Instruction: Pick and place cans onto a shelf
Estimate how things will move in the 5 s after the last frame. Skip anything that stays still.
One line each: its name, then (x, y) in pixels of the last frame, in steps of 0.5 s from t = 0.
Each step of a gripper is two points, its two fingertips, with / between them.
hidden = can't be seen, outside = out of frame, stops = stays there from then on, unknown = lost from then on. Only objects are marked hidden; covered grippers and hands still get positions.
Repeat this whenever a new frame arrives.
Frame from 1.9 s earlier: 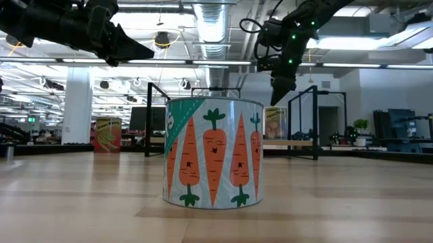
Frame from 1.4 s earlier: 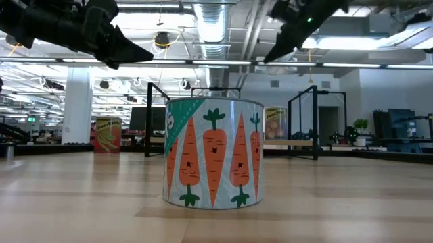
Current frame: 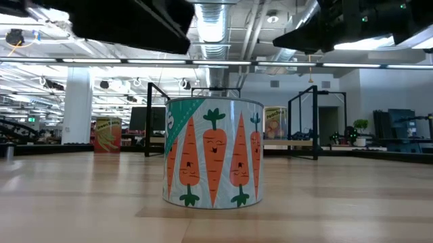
short carrots can: (213, 153) (222, 129) (231, 105) (240, 81) (243, 97) (245, 114) (247, 127) stops
robot's left gripper: (188, 44)/(182, 43) (205, 79)/(180, 80) (211, 123)/(209, 123) (244, 62)/(244, 62) (244, 80)/(244, 80) (251, 108)/(251, 108) (257, 117)/(257, 117) (255, 118)/(255, 118) (255, 118)/(258, 118) (259, 113)/(261, 113) (246, 68)/(247, 68)
robot's right gripper: (274, 43)/(274, 43) (273, 45)/(273, 45) (273, 45)/(273, 45) (278, 35)/(278, 35) outside outside stops

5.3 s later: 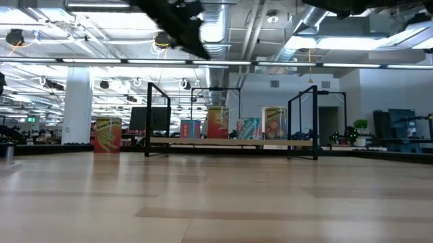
red and yellow green beans can: (108, 135) (108, 135) (108, 135) (108, 135) (108, 135) (109, 123) (109, 108) (121, 96) (175, 96) (220, 108) (236, 121)
robot's left gripper: (209, 58)/(209, 58) (130, 53)/(130, 53) (107, 96)/(107, 96) (112, 114)/(112, 117) (108, 123)/(108, 127) (111, 118)/(111, 118) (94, 96)/(94, 96) (113, 61)/(113, 61) (164, 56)/(164, 56) (216, 73)/(216, 73) (233, 93)/(233, 93)

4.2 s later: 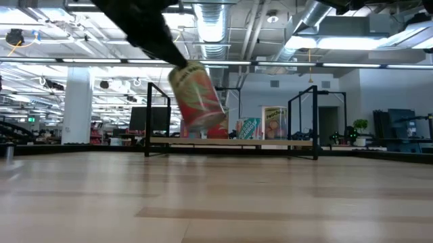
red and yellow green beans can: (197, 96) (235, 117) (236, 124) (226, 134) (226, 134) (226, 134) (226, 134) (226, 134) (229, 135) (239, 108) (242, 83)
robot's left gripper: (186, 64)/(186, 64) (230, 85)/(230, 85) (232, 93)/(232, 93) (227, 97)/(227, 97) (204, 34)/(204, 33) (147, 17)/(146, 16) (136, 31)/(136, 30) (137, 34)/(136, 33) (137, 35)/(136, 34) (139, 39)/(138, 38) (139, 40)/(139, 39)
robot's right gripper: outside outside outside outside outside (268, 7)/(268, 7) (244, 84)/(243, 82) (241, 107)/(236, 102) (241, 113)/(239, 111) (246, 83)/(246, 83) (253, 46)/(253, 46)

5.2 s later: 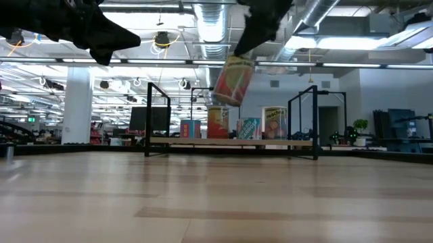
red and yellow green beans can: (234, 81) (226, 105) (221, 120) stops
robot's left gripper: (140, 41)/(139, 40) (140, 40)/(140, 39) (140, 42)/(139, 41) (140, 42)/(139, 41) (140, 42)/(139, 41) (139, 43)/(139, 42) (139, 43)/(139, 42) (139, 43)/(139, 42) (136, 42)/(136, 41) (136, 42)/(135, 41) (102, 7)/(100, 5)
robot's right gripper: (238, 55)/(238, 55) (217, 87)/(217, 87) (218, 100)/(218, 100) (218, 100)/(219, 100) (215, 98)/(217, 97) (231, 97)/(232, 96) (236, 102)/(236, 102) (231, 98)/(231, 98) (212, 47)/(212, 47) (244, 25)/(244, 25) (253, 33)/(253, 33)

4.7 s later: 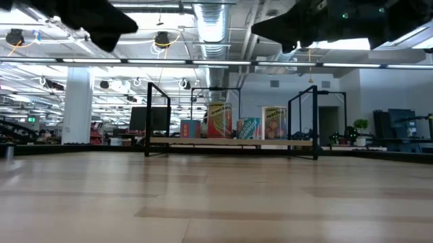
blue and yellow tomato can: hidden hidden hidden hidden hidden (136, 101) (192, 100) (239, 103) (243, 114) (241, 128) (239, 136)
robot's left gripper: (136, 28)/(135, 27) (50, 1)/outside outside outside outside (16, 39)/(16, 39) (202, 66)/(202, 66) (234, 68)/(234, 68) (245, 96)/(245, 96) (244, 107)/(244, 107) (242, 77)/(242, 77)
robot's right gripper: (252, 29)/(252, 29) (253, 35)/(253, 35) (253, 38)/(253, 39) (253, 39)/(253, 39) (253, 38)/(253, 39) (254, 35)/(254, 35) (273, 23)/(273, 23) outside outside outside outside

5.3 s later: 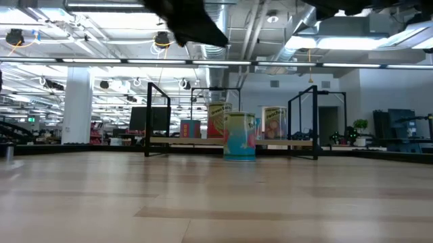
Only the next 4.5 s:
blue and yellow tomato can: (239, 136) (239, 136) (239, 136) (243, 131) (248, 123) (262, 107) (278, 111) (282, 119) stops
robot's left gripper: (228, 44)/(228, 44) (166, 45)/(166, 45) (157, 51)/(157, 51) (157, 52)/(157, 52) (157, 52)/(157, 52) (157, 52)/(157, 52) (157, 52)/(157, 52) (157, 51)/(157, 51) (157, 53)/(157, 53) (156, 58)/(156, 58)
robot's right gripper: outside (254, 40)/(254, 41) (241, 95)/(241, 95) (240, 117)/(238, 114) (246, 112)/(246, 112) (261, 69)/(261, 69) (273, 95)/(273, 95) (276, 99)/(276, 99) (274, 99)/(277, 98) (268, 75)/(268, 74)

